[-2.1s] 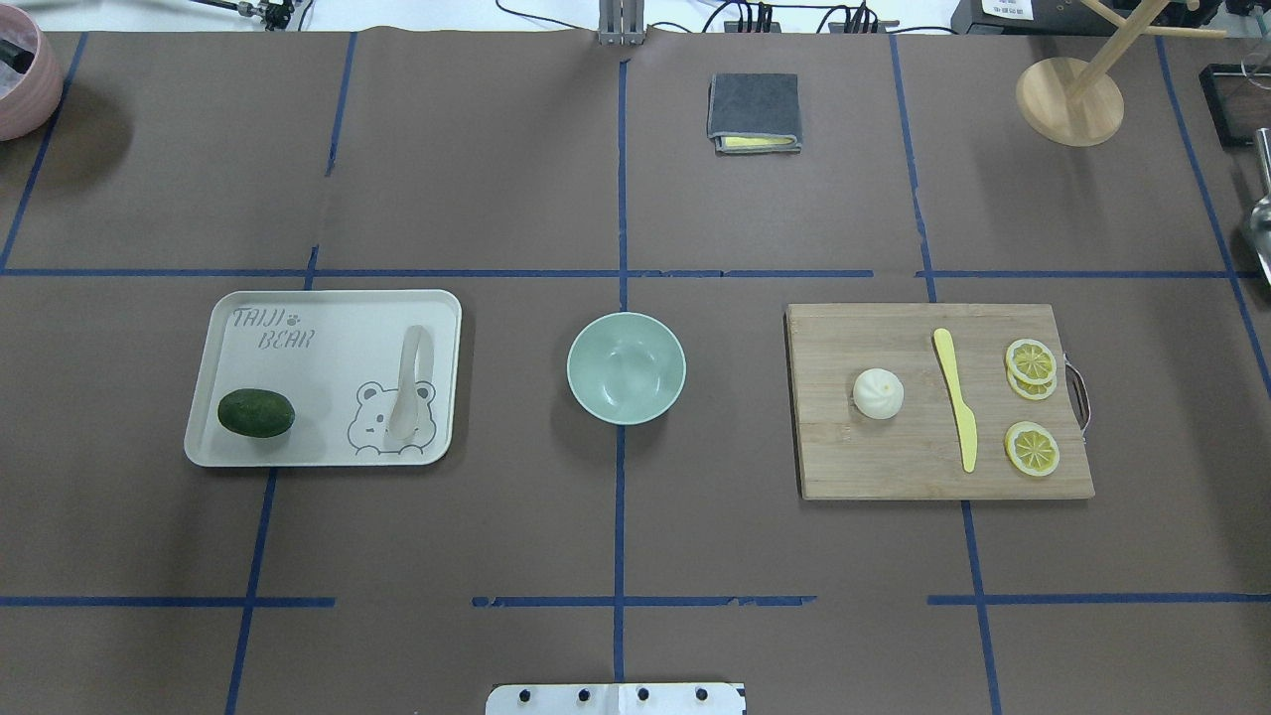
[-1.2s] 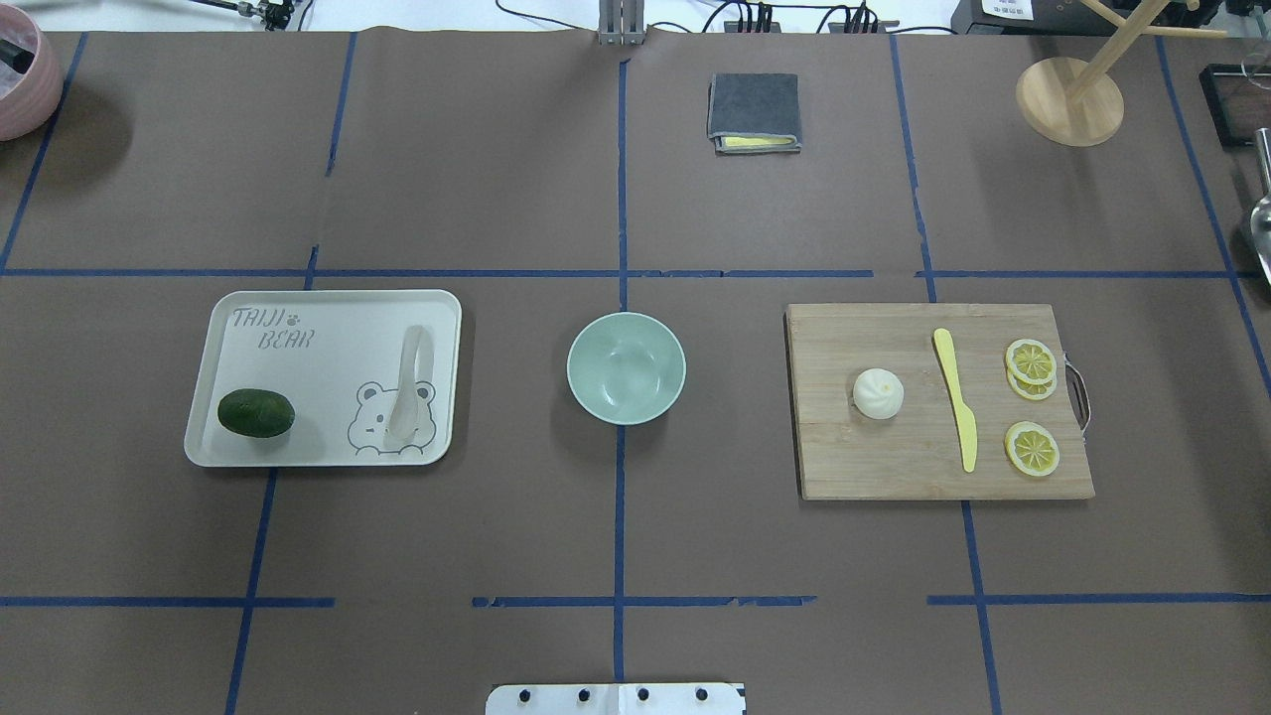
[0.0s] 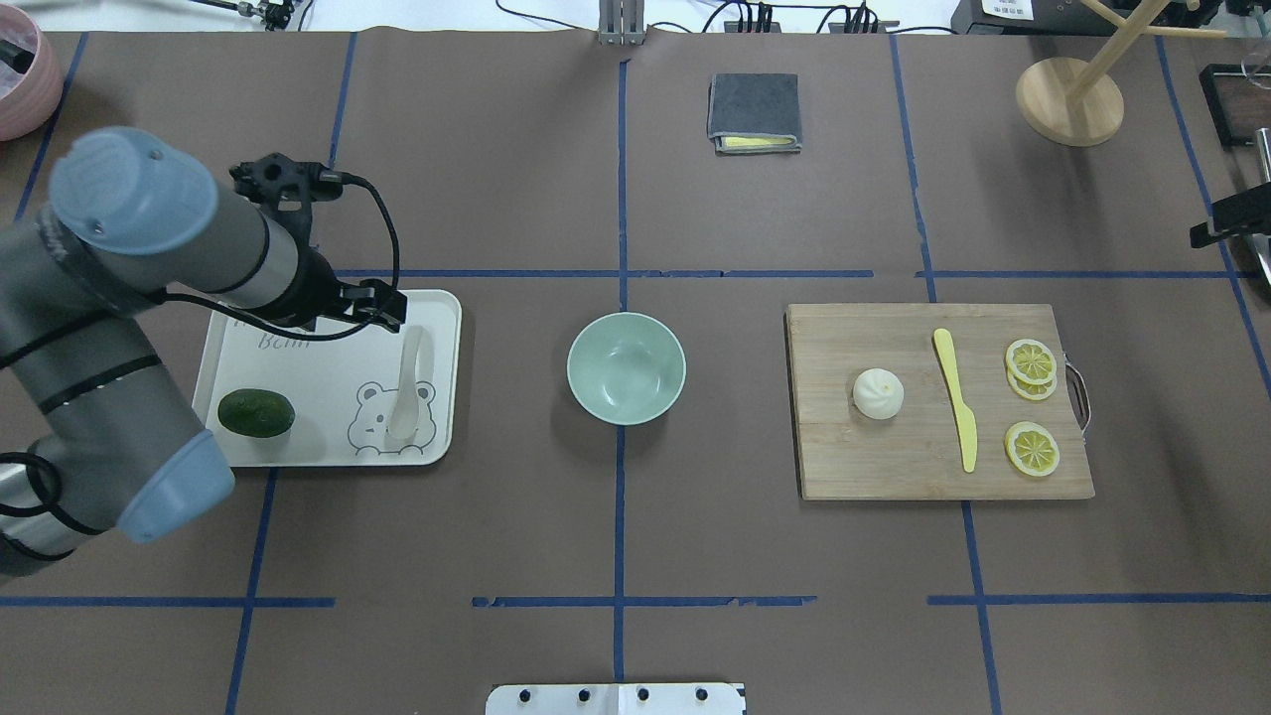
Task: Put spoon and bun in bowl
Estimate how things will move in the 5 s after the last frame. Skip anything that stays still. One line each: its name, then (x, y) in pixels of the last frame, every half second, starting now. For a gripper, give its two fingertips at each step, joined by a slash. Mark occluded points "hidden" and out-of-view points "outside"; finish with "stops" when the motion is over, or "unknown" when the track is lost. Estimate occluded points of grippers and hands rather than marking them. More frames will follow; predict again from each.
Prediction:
white ceramic spoon: (407, 389) (407, 389) (407, 389) (407, 389) (407, 389) (410, 377) (427, 344) (444, 311) (457, 291) (463, 293) (466, 295)
robot's left gripper: (311, 319)/(388, 321) (359, 359)/(428, 360) (369, 369)/(431, 371) (375, 370)/(429, 372) (383, 371)/(423, 372) (395, 359)/(407, 359) (355, 291)/(368, 291) (403, 262)/(416, 259) (452, 261)/(465, 257) stops
robot's right gripper: (1201, 239)/outside (1114, 266)/(1184, 276) (1074, 271)/(1145, 282) (1069, 270)/(1139, 280) (1068, 270)/(1139, 281) (1064, 269)/(1134, 279) (999, 273)/(1070, 284) (878, 320)/(950, 329) (834, 385)/(907, 388) (843, 397)/(915, 400) (854, 393)/(910, 394)

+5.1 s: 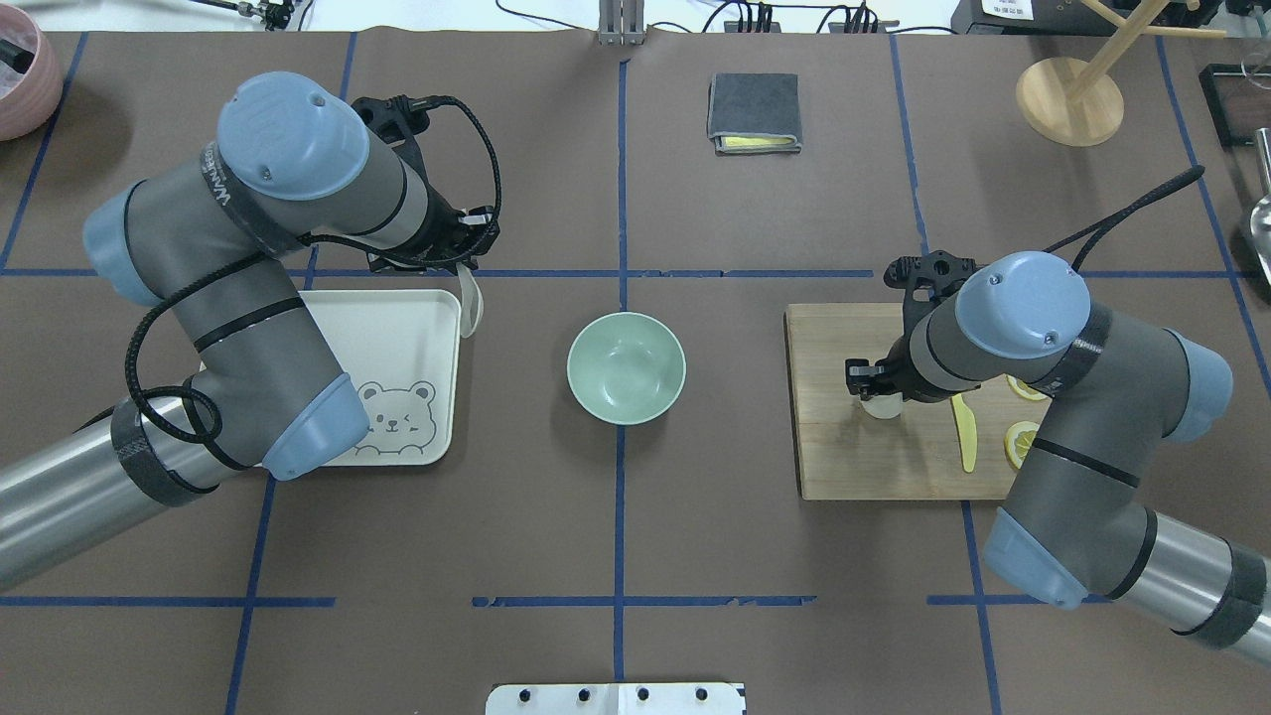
white ceramic spoon: (467, 296) (489, 297) (589, 321) (619, 336) (624, 347) stops
white steamed bun: (882, 393) (891, 374) (922, 328) (930, 316) (929, 312) (893, 311) (803, 324) (689, 355) (645, 377) stops
robot's left gripper: (456, 265)/(468, 261) (472, 263)/(484, 259) (567, 290)/(579, 285) (610, 313)/(622, 308) (608, 321)/(623, 315) (563, 330)/(626, 310) (432, 267)/(514, 262) (293, 194)/(382, 207) (265, 184)/(354, 201) (257, 188)/(345, 205) (251, 193)/(339, 210)
robot's right gripper: (861, 391)/(903, 392) (883, 369)/(896, 370) (914, 323)/(925, 325) (928, 308)/(937, 309) (926, 307)/(935, 308) (904, 301)/(913, 302) (803, 315)/(813, 316) (679, 347)/(687, 348) (638, 373)/(647, 374) (614, 369)/(656, 373) (588, 356)/(666, 363)

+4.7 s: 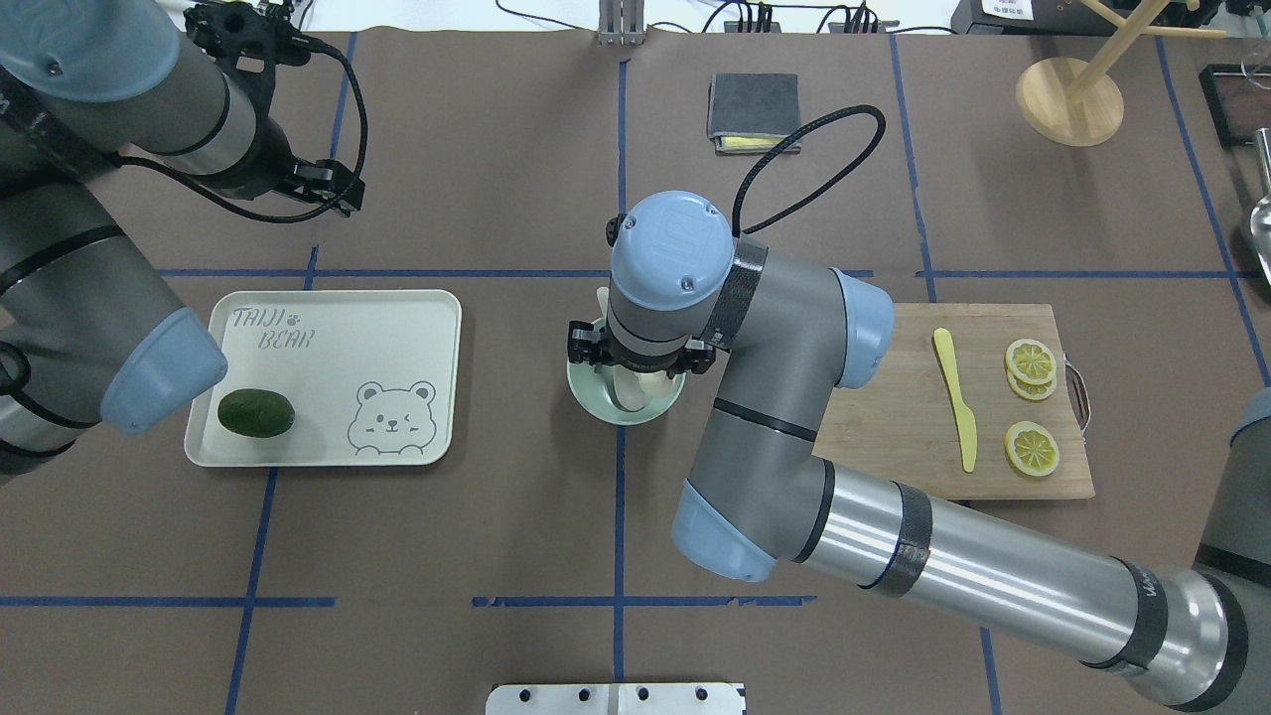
robot's left gripper: (254, 191)/(342, 208) (249, 194)/(337, 211) (236, 184)/(325, 201) (88, 136)/(179, 163) outside outside outside outside outside outside outside
robot's right gripper: (605, 365)/(663, 370) (580, 352)/(658, 359) (580, 330)/(659, 338) (735, 284)/(816, 284) (985, 249)/(1065, 237) (1213, 248)/outside outside outside outside stops

